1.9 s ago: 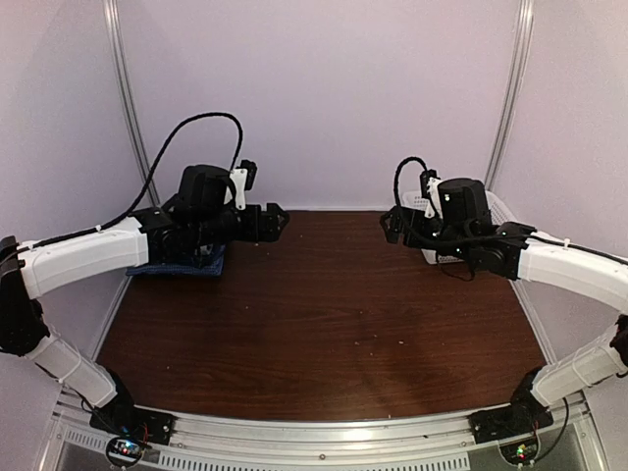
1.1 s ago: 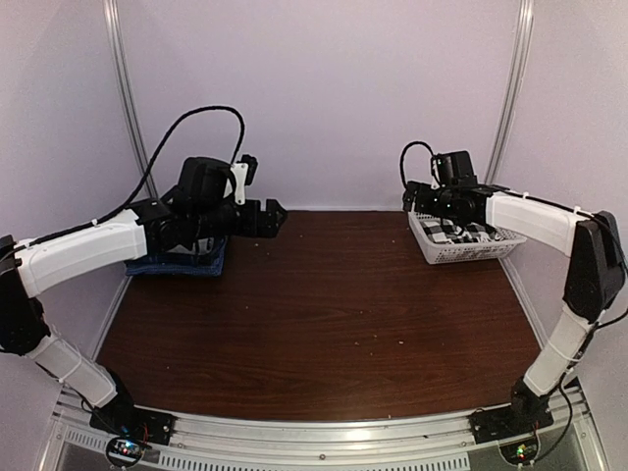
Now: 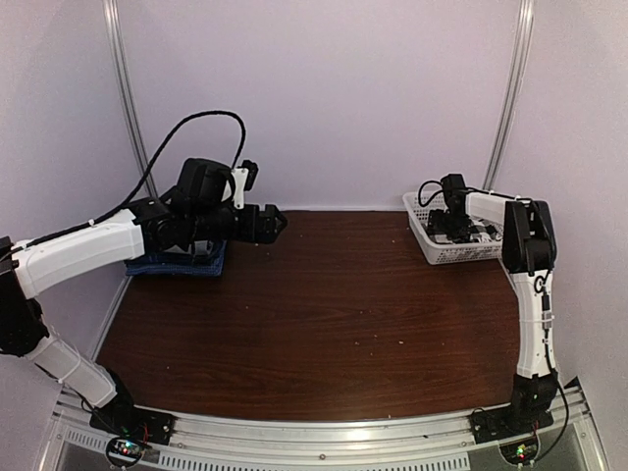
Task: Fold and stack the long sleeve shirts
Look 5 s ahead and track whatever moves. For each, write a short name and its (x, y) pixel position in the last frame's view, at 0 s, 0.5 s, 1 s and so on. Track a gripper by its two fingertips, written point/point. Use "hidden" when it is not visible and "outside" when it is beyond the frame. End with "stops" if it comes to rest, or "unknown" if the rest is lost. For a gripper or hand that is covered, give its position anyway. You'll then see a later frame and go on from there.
black and white checkered shirt: (461, 234) (463, 233) (458, 206) (420, 190) (355, 207) (322, 297) (316, 322) (316, 322) (316, 322) (310, 316) (303, 308)
left gripper: (286, 220)/(283, 222) (287, 220)/(284, 222) (287, 218)/(284, 220) (284, 213)/(280, 216) (277, 207)/(273, 210) (273, 214)/(269, 218) (260, 272)/(258, 279) (248, 315)/(247, 325) (252, 333)/(250, 343) (252, 319)/(249, 327) (247, 297)/(244, 303)
right gripper: (430, 228)/(439, 232) (441, 226)/(445, 229) (450, 168)/(452, 172) (417, 129)/(419, 134) (364, 123)/(365, 128) (371, 193)/(372, 200) (319, 271)/(325, 281) (273, 308)/(281, 319) (261, 318)/(268, 326) (293, 308)/(298, 315) (336, 295)/(340, 301)

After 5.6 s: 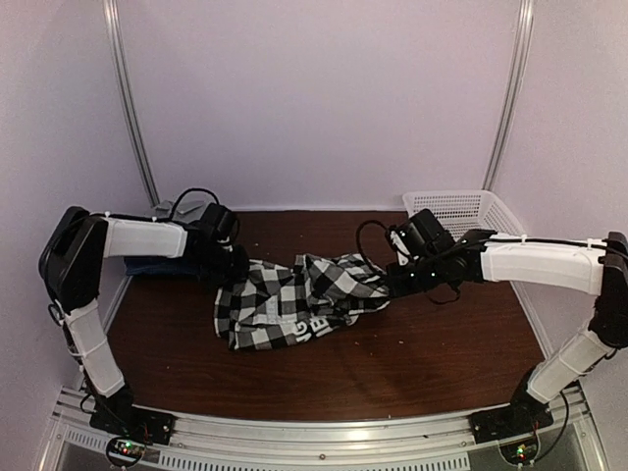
black and white checkered shirt: (294, 299) (307, 311) (317, 318) (326, 321) (334, 324) (334, 324) (334, 324) (334, 324) (329, 310) (331, 303) (334, 297)
left gripper: (241, 272)/(237, 276) (283, 247)/(278, 251) (305, 234)/(299, 239) (312, 229)/(305, 235) (318, 237)/(309, 244) (309, 304)/(301, 312) (302, 298)/(297, 302) (284, 263)/(281, 267) (214, 211)/(211, 215) (205, 187)/(202, 191) (207, 169)/(204, 173)
right gripper: (384, 281)/(386, 286) (375, 363)/(380, 373) (370, 376)/(376, 388) (370, 340)/(374, 352) (366, 308)/(369, 319) (350, 294)/(354, 304) (344, 293)/(347, 300) (349, 292)/(351, 297) (375, 242)/(377, 247) (400, 212)/(402, 217) (424, 188)/(426, 193)

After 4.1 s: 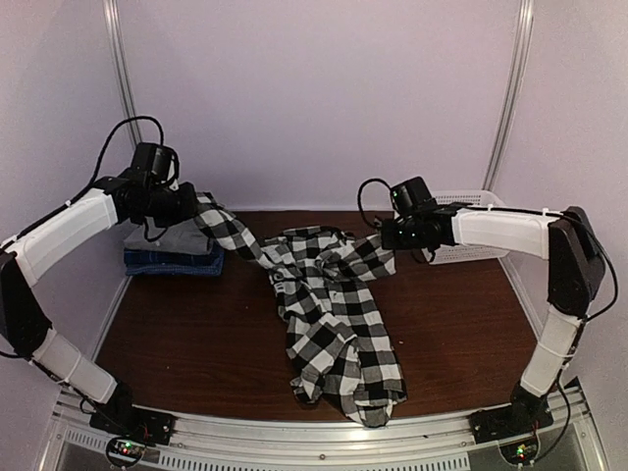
black and white checkered shirt: (328, 308) (331, 302) (334, 296) (336, 295) (336, 298) (337, 299) (337, 299) (333, 304) (327, 312) stops
left gripper: (203, 203)/(200, 207) (205, 185)/(202, 189) (207, 166)/(204, 170) (239, 193)/(234, 198) (266, 230)/(258, 237) (275, 257)/(265, 265) (259, 264)/(252, 274) (245, 259)/(238, 269) (228, 247)/(221, 256) (246, 268)/(240, 278) (256, 277)/(250, 284)
right gripper: (379, 234)/(381, 238) (403, 209)/(405, 214) (428, 184)/(430, 189) (410, 211)/(413, 218) (382, 262)/(387, 272) (360, 304)/(367, 313) (354, 317)/(359, 323) (321, 333)/(326, 338) (265, 370)/(271, 376) (268, 357)/(276, 371) (309, 359)/(317, 372)

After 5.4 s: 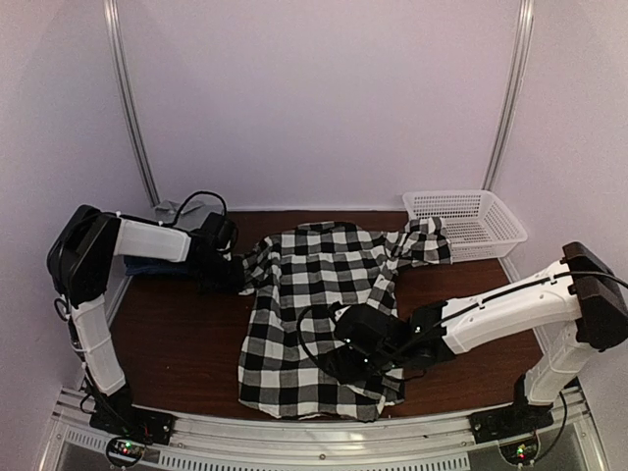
black and white checkered shirt: (326, 314) (326, 314) (326, 314) (322, 314) (324, 316) (328, 318) (328, 318) (327, 319) (326, 324) (322, 333) (322, 333)
left gripper: (241, 283)/(237, 287) (252, 263)/(244, 271) (274, 273)/(265, 280) (266, 278)/(261, 283) (260, 278)/(256, 282) (271, 270)/(265, 276) (269, 295)/(261, 305) (247, 350)/(242, 359) (240, 352)/(236, 358) (231, 320)/(224, 331) (251, 297)/(244, 307)
right gripper: (325, 361)/(333, 374) (337, 374)/(345, 384) (343, 379)/(348, 385) (380, 365)/(384, 369) (414, 367)/(417, 373) (409, 346)/(413, 355) (391, 326)/(395, 337) (392, 342)/(396, 351) (396, 344)/(400, 350) (408, 326)/(412, 335) (427, 303)/(431, 311)

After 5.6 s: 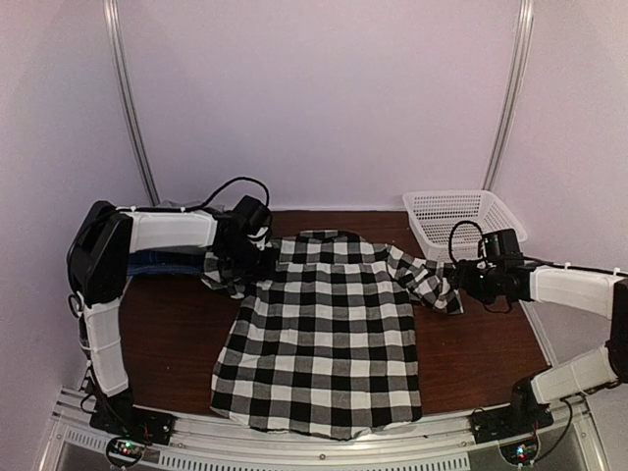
right gripper: (449, 276)/(452, 282) (431, 275)/(434, 280) (395, 271)/(399, 277) (414, 261)/(418, 270) (406, 286)/(411, 294) (406, 294)/(409, 299) (415, 274)/(418, 279) (417, 262)/(420, 267) (394, 272)/(397, 278) (356, 294)/(360, 300) (393, 286)/(397, 292)

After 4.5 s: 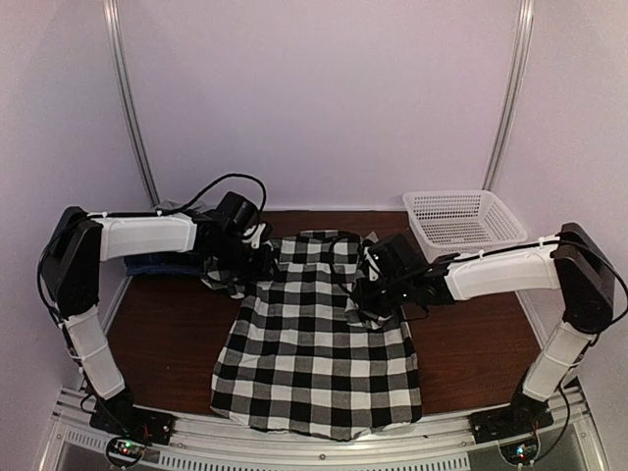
left gripper: (278, 268)/(270, 277) (278, 268)/(270, 277) (278, 268)/(270, 277) (278, 268)/(270, 277) (281, 270)/(273, 279) (297, 265)/(290, 275) (326, 255)/(320, 266) (348, 257)/(344, 267) (356, 255)/(354, 264) (358, 248)/(357, 255) (355, 237)/(354, 242)
right gripper: (354, 294)/(358, 300) (391, 286)/(395, 292) (428, 278)/(432, 285) (372, 293)/(378, 303) (366, 300)/(370, 306) (374, 274)/(378, 279) (375, 247)/(377, 251) (366, 231)/(368, 236) (368, 223)/(369, 228) (373, 224)/(374, 229) (381, 231)/(382, 236)

